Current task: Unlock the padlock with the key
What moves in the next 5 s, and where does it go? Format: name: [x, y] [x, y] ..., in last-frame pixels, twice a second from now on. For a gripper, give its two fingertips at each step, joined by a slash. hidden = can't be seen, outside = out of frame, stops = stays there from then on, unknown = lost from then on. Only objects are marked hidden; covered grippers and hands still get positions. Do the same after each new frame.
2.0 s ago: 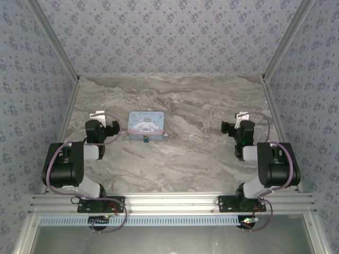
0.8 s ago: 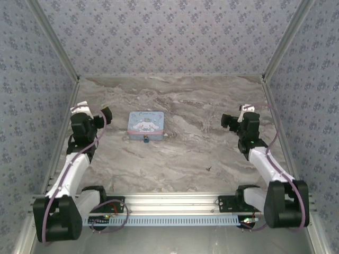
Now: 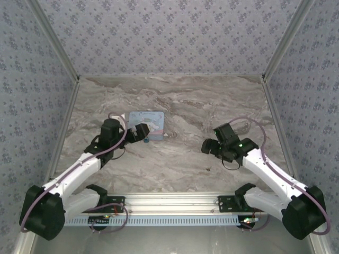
robot's left gripper: [134, 132]/[147, 127] [138, 133]/[151, 128] [138, 132]/[151, 127] [138, 132]/[151, 128] [138, 132]/[151, 127] [138, 132]/[151, 127] [138, 132]/[151, 127] [137, 132]/[151, 127] [137, 131]/[151, 126] [139, 126]/[152, 121] [146, 124]/[155, 115]
robot's right gripper: [206, 148]/[221, 154] [203, 160]/[214, 165] [205, 165]/[213, 168] [206, 167]/[213, 170] [208, 168]/[213, 170] [208, 169]/[213, 170] [208, 170]/[212, 171] [209, 171]/[211, 171] [209, 172]/[209, 172] [206, 162]/[206, 162] [198, 138]/[199, 138]

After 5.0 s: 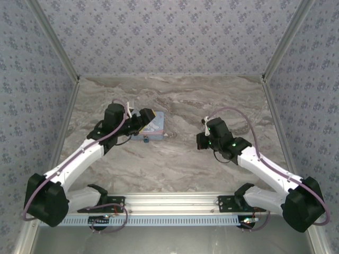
small silver key: hidden hidden hidden hidden hidden hidden hidden [156, 122] hidden [153, 101] [153, 99]
robot's left gripper: [147, 124]/[155, 115] [155, 121]/[154, 109] [157, 122]/[154, 111] [156, 120]/[154, 112] [156, 119]/[154, 114] [155, 119]/[154, 116] [154, 119]/[154, 118] [153, 117]/[153, 117] [150, 96]/[150, 96] [152, 93]/[152, 93] [152, 92]/[152, 92]
robot's right gripper: [198, 137]/[198, 137] [180, 121]/[180, 121] [162, 113]/[163, 113] [153, 116]/[153, 116] [154, 118]/[154, 118] [155, 118]/[155, 118] [156, 119]/[156, 118] [157, 118]/[160, 118] [164, 110]/[170, 108] [158, 102]/[162, 100] [154, 101]/[156, 100]

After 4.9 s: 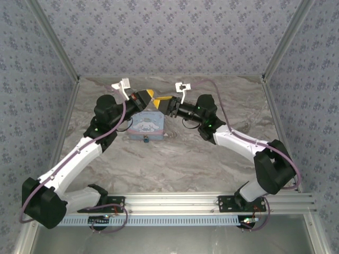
small silver key: [153, 99] [153, 98] [153, 98] [153, 98] [159, 106] [167, 115] [173, 123] [170, 128] hidden hidden hidden
robot's left gripper: [152, 92]/[152, 92] [152, 91]/[152, 91] [152, 91]/[152, 91] [152, 91]/[152, 91] [145, 100]/[154, 98] [135, 111]/[150, 110] [133, 134]/[148, 130] [139, 147]/[150, 142] [134, 142]/[145, 139] [138, 140]/[149, 138] [143, 136]/[152, 135]
robot's right gripper: [154, 101]/[157, 100] [153, 101]/[154, 100] [153, 100]/[154, 100] [154, 99]/[154, 99] [160, 105]/[160, 105] [171, 115]/[171, 115] [176, 124]/[177, 124] [172, 130]/[172, 130] [161, 124]/[162, 124] stops

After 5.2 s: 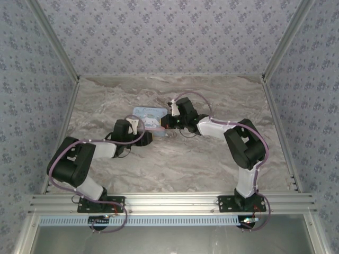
light blue cartoon tin box: [149, 122] [149, 121] [149, 121] [149, 121] [150, 120] [151, 120] [151, 121] [150, 118] [150, 117] [151, 116] [153, 113]
robot's left gripper: [143, 136]/[152, 136] [143, 136]/[151, 137] [146, 137]/[152, 138] [146, 136]/[151, 137] [147, 134]/[151, 135] [147, 134]/[150, 134] [149, 136]/[152, 135] [153, 136]/[155, 135] [143, 133]/[153, 130] [135, 131]/[146, 126] [138, 122]/[148, 117]
robot's right gripper: [161, 123]/[161, 123] [161, 123]/[161, 123] [161, 123]/[161, 123] [160, 123]/[161, 123] [160, 123]/[161, 123] [162, 123]/[162, 123] [172, 133]/[172, 133] [170, 142]/[170, 141] [168, 136]/[168, 136] [161, 120]/[161, 120] [160, 118]/[160, 118]

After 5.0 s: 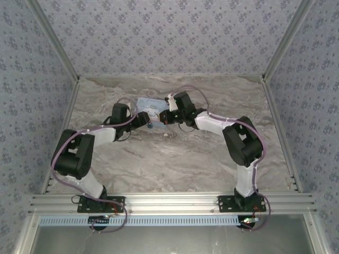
light blue cartoon tin box: [153, 113] [154, 110] [154, 110] [154, 110] [154, 110] [154, 117] [153, 124] [153, 128] stops
small blue padlock: [150, 125] [151, 123] hidden [151, 122] [151, 122] [151, 129] [150, 136] [150, 141] hidden [149, 141] hidden
robot's left gripper: [138, 122]/[148, 117] [143, 120]/[153, 118] [140, 120]/[151, 120] [149, 107]/[160, 108] [154, 109]/[164, 110] [154, 114]/[164, 116] [155, 123]/[165, 126] [150, 129]/[161, 132] [141, 139]/[153, 141] [142, 148]/[153, 150] [142, 143]/[153, 145]
robot's right gripper: [160, 117]/[160, 117] [161, 119]/[161, 119] [163, 114]/[163, 114] [174, 111]/[174, 111] [181, 116]/[181, 116] [185, 116]/[185, 116] [187, 117]/[187, 117] [179, 121]/[179, 121] [173, 128]/[173, 128] [167, 126]/[167, 126] [162, 124]/[162, 124]

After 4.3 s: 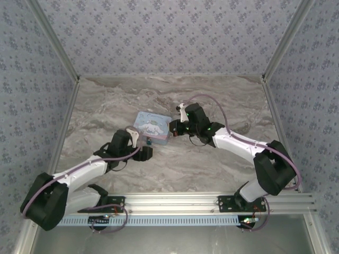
robot's left gripper: [140, 149]/[152, 151] [142, 146]/[154, 148] [142, 144]/[153, 146] [144, 142]/[153, 144] [145, 142]/[153, 143] [148, 142]/[154, 143] [149, 141]/[153, 142] [151, 144]/[154, 144] stops
robot's right gripper: [169, 126]/[170, 126] [164, 125]/[164, 125] [162, 126]/[162, 126] [161, 126]/[162, 126] [161, 126]/[162, 126] [161, 126]/[161, 126] [161, 126]/[161, 126] [170, 130]/[170, 130] [172, 150]/[173, 149] [169, 151]/[169, 151] [166, 151]/[166, 151]

